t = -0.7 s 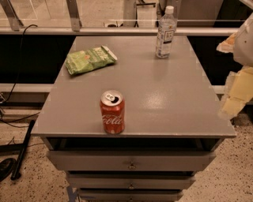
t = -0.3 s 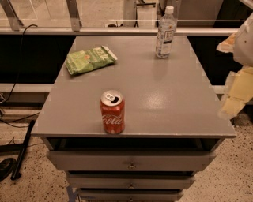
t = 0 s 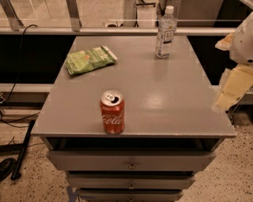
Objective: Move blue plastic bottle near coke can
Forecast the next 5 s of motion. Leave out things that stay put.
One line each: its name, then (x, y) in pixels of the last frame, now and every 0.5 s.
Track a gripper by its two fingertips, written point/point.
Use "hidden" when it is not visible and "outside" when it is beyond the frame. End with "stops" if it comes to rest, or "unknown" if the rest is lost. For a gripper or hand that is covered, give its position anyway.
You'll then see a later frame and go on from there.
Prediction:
robot gripper: (215, 109)/(216, 46) (200, 85)/(213, 32) (194, 77)/(211, 28) (187, 76)/(207, 30) (172, 70)/(195, 33) (160, 64)/(183, 34) (154, 57)/(174, 30) (155, 50)/(169, 31) (155, 42)/(164, 31) (158, 35)/(163, 28) (158, 33)/(163, 26)

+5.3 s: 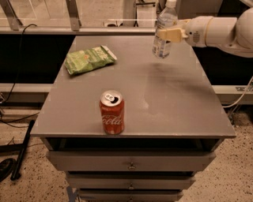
clear plastic water bottle: (165, 31) (163, 38) (163, 42) (162, 46) (159, 56) (154, 67) (145, 82) (139, 89) (136, 93) (132, 95) (132, 95)
robot gripper: (157, 34)/(162, 25) (157, 43)/(162, 32) (157, 47)/(162, 35) (156, 51)/(161, 39) (154, 61)/(159, 47) (151, 73)/(155, 57) (145, 89)/(145, 69) (138, 97)/(137, 75) (134, 102)/(134, 78) (143, 107)/(135, 72) (162, 101)/(151, 58)

